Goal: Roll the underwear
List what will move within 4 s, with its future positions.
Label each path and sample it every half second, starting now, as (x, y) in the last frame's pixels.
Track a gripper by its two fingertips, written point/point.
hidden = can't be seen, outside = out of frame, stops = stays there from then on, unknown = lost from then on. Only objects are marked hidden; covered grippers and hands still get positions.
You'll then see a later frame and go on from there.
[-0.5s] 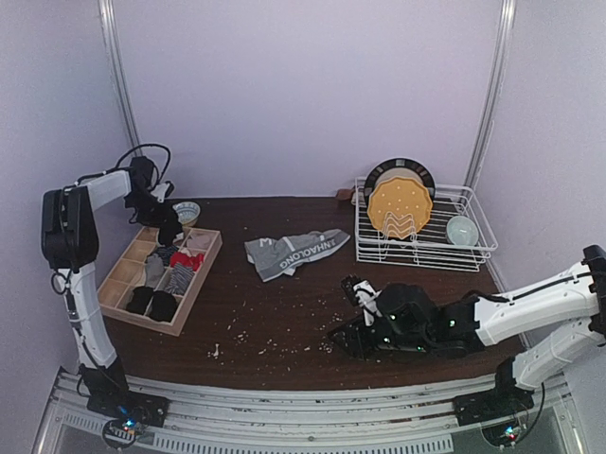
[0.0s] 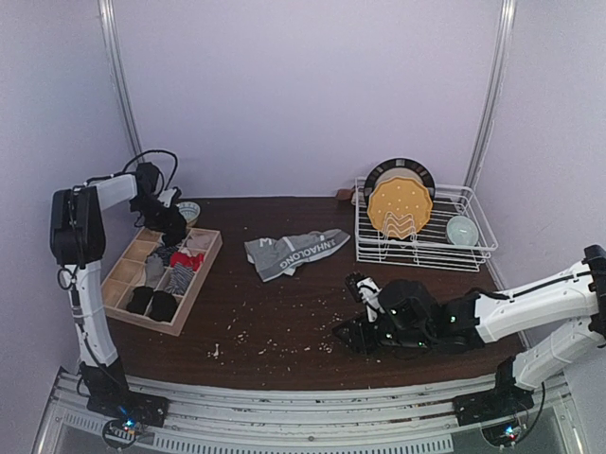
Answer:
left gripper: (170, 229)/(180, 224) (171, 231)/(181, 227) (171, 234)/(182, 229) (171, 236)/(182, 231) (168, 237)/(180, 233) (163, 232)/(177, 226) (163, 217)/(171, 209) (170, 213)/(167, 203) (169, 265)/(168, 250)
right gripper: (332, 330)/(347, 345) (335, 330)/(349, 345) (337, 329)/(351, 345) (339, 329)/(353, 344) (341, 328)/(355, 344) (341, 329)/(355, 344) (352, 310)/(366, 331) (391, 275)/(401, 302) (450, 263)/(452, 283)

